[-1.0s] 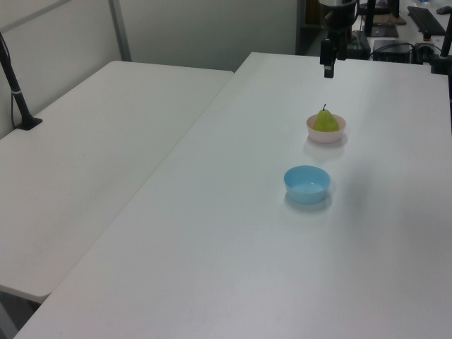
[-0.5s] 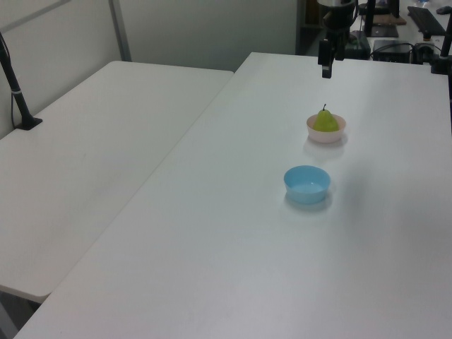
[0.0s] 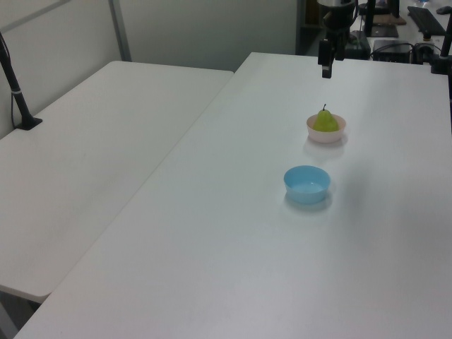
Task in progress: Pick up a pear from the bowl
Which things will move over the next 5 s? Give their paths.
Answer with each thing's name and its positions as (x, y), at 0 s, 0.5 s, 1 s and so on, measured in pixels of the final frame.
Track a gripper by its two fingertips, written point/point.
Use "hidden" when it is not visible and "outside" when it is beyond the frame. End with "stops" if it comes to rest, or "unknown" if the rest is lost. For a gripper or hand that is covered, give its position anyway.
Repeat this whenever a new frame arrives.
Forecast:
green pear: (326, 124) (326, 124) (326, 124) (326, 124) (326, 124) (326, 124) (326, 124) (326, 124) (326, 116) (331, 97) (336, 85)
gripper: (339, 61)/(327, 77) (337, 59)/(325, 74) (336, 61)/(328, 77) (334, 74)/(328, 89) (329, 96)/(324, 112) (328, 108)/(323, 124) (329, 115)/(325, 129) (329, 120)/(326, 130) (329, 112)/(326, 123) (331, 89)/(328, 99) (342, 76)/(338, 85)

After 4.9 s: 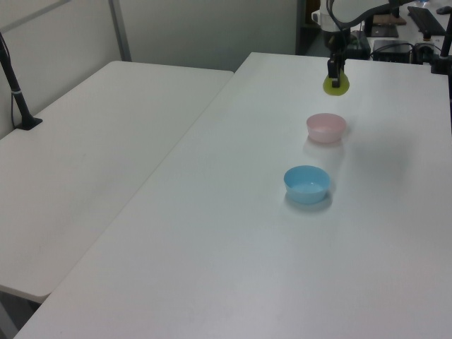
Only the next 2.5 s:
green pear: (336, 83) (336, 90) (335, 94) stops
gripper: (340, 78)/(336, 87) (341, 82)/(336, 90) (340, 90)/(335, 99) (340, 76)/(332, 90) (326, 60)/(317, 76) (335, 47)/(324, 61)

